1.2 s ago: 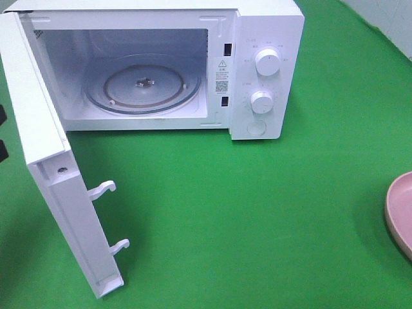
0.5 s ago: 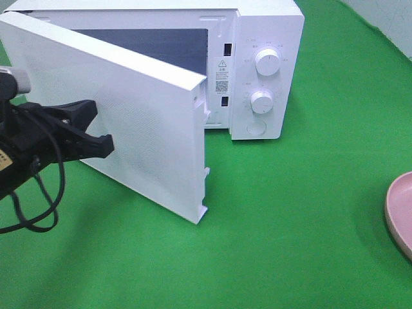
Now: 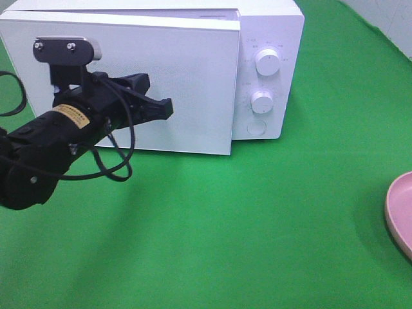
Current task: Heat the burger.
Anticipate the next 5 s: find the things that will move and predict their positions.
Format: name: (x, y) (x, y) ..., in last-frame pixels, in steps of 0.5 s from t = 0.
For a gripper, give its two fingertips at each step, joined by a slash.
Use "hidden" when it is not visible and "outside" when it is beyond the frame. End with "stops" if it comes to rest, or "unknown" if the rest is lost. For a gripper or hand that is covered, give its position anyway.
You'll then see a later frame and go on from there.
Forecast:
black robot gripper: (147, 82)/(171, 108) (191, 61)/(216, 84) (205, 57)/(230, 82) (228, 80)/(251, 105) (230, 135)/(239, 164) (217, 187)/(212, 220) outside outside outside outside outside

